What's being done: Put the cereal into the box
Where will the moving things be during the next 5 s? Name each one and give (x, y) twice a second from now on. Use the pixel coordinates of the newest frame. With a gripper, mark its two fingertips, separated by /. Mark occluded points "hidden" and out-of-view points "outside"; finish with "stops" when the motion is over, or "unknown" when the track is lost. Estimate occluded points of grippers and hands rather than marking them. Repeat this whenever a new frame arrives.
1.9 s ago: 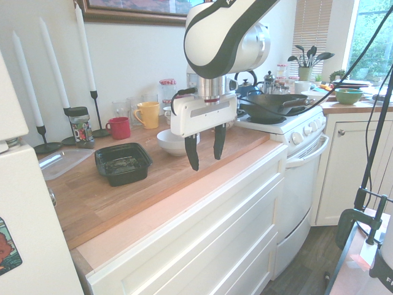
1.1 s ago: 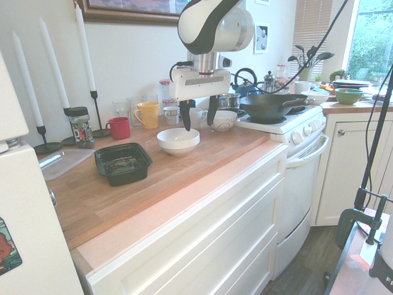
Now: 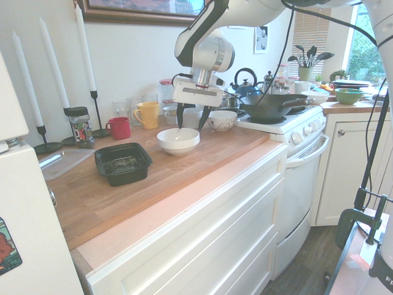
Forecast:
white bowl: (178, 142) (178, 142) (178, 142) (173, 141) (168, 140) (166, 137) (164, 132) (158, 115) (140, 110) (130, 118) (133, 119)
robot gripper with black fingers: (180, 128)/(200, 130) (176, 138)/(199, 136) (172, 141)/(196, 138) (175, 138)/(192, 138) (178, 136)/(187, 137) (178, 132)/(185, 134) (177, 127)/(183, 129) (172, 109)/(179, 110) (154, 103)/(162, 102) (145, 110)/(151, 107) (147, 110)/(153, 105)

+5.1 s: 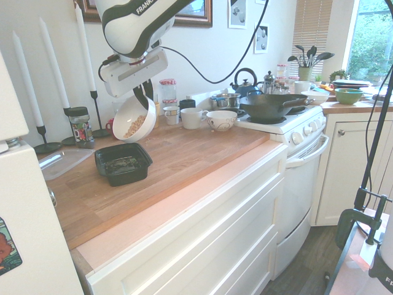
white bowl: (134, 119) (136, 125) (135, 124) (132, 124) (131, 127) (129, 127) (126, 119) (126, 119) (127, 120) (125, 118) (124, 111)
tan cereal pieces: (136, 127) (138, 133) (137, 134) (131, 144) (128, 154) (126, 158) (124, 162) stops
robot gripper with black fingers: (148, 110)/(154, 105) (148, 112)/(152, 108) (143, 109)/(148, 105) (136, 107)/(141, 104) (131, 109)/(137, 106) (127, 109)/(132, 104) (124, 103)/(128, 98) (123, 103)/(126, 97) (123, 103)/(126, 98) (122, 101)/(125, 96) (122, 95)/(130, 90)

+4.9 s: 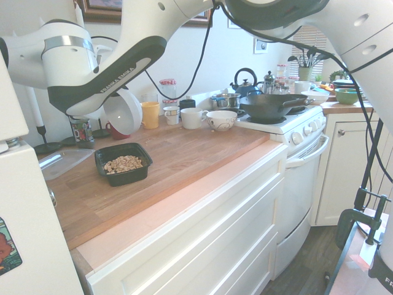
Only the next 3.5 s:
white bowl: (122, 112) (131, 108) (140, 104) (156, 113) (163, 124) (167, 133) (171, 135) (174, 135)
robot gripper with black fingers: (119, 95)/(127, 90) (135, 95)/(143, 93) (151, 95)/(159, 97) (170, 106)/(177, 109) (177, 118)/(184, 121) (181, 128)/(187, 130) (183, 132)/(190, 136) (185, 133)/(192, 141)

